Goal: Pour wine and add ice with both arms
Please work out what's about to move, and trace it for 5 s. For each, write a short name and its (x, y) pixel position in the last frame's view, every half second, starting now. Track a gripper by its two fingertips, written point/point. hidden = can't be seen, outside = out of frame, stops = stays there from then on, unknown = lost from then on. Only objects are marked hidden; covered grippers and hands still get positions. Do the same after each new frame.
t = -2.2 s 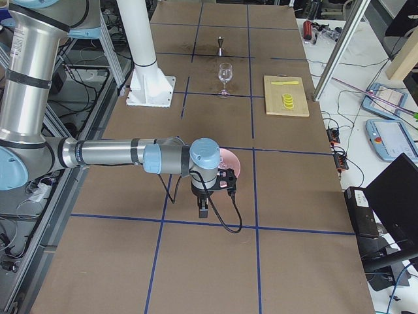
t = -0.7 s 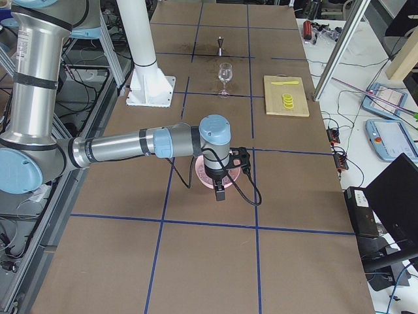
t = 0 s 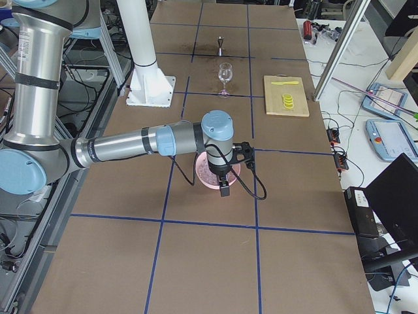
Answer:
robot's left gripper: outside outside (244, 7)/(237, 12) (239, 18)/(233, 23) (232, 28)/(228, 33) (225, 34)/(221, 40) (223, 39)/(219, 45) (222, 44)/(219, 51) (222, 46)/(219, 52) (221, 49)/(219, 52) (221, 50)/(219, 53)

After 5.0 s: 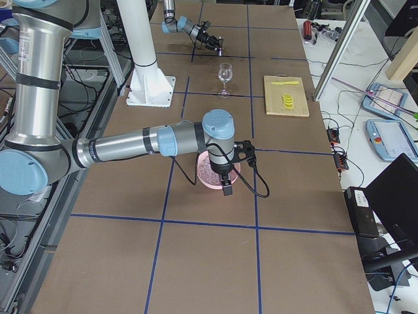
steel jigger: (220, 46) (220, 46) (220, 46) (220, 45) (221, 44) (220, 39) (217, 38) (214, 42) (217, 46) (221, 49) (223, 52)
robot's left gripper: (221, 50)/(219, 53) (221, 49)/(219, 52) (221, 48)/(220, 51) (221, 48)/(221, 50) (222, 46)/(221, 48) (222, 42)/(220, 44) (216, 42)/(213, 44) (215, 48)/(213, 49) (222, 54)/(219, 55) (224, 58)/(221, 59) (224, 58)/(221, 59)

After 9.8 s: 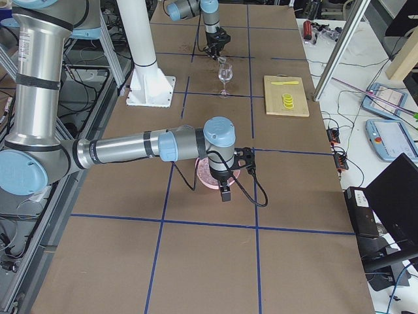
steel jigger: (219, 57) (220, 57) (220, 58) (221, 58) (223, 56) (224, 54) (226, 52) (229, 44) (231, 37) (231, 33) (226, 36)
robot's left gripper: (217, 60)/(214, 62) (217, 59)/(214, 61) (219, 60)/(216, 62) (219, 60)/(216, 62) (219, 59)/(216, 61) (220, 58)/(217, 60) (227, 53)/(225, 54) (232, 47)/(229, 49) (231, 41)/(228, 43) (234, 34)/(232, 36) (228, 38)/(226, 39)

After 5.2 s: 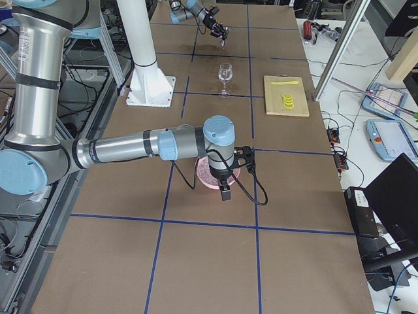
steel jigger: (224, 37) (221, 38) (219, 40) (219, 42) stops
robot's left gripper: (225, 41)/(224, 42) (221, 43)/(220, 44) (220, 45)/(219, 47) (221, 47)/(220, 49) (220, 48)/(219, 49) (220, 48)/(219, 50) (221, 46)/(218, 51) (221, 43)/(217, 50) (221, 40)/(218, 45) (222, 36)/(218, 41) (223, 31)/(218, 36)

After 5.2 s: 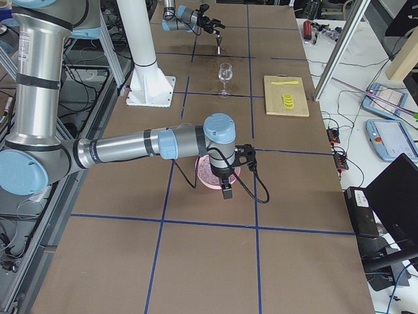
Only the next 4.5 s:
robot's left gripper: (224, 30)/(219, 35) (235, 25)/(229, 33) (248, 19)/(241, 27) (256, 4)/(250, 12) (248, 0)/(246, 7) (235, 1)/(234, 8) (225, 4)/(224, 9) (225, 1)/(225, 6) outside outside
robot's right gripper: (222, 175)/(227, 196) (222, 175)/(227, 196) (222, 175)/(227, 196) (222, 176)/(227, 197) (221, 176)/(226, 197) (221, 175)/(226, 197) (221, 174)/(226, 196) (222, 174)/(227, 195) (222, 172)/(227, 193) (230, 159)/(231, 179)

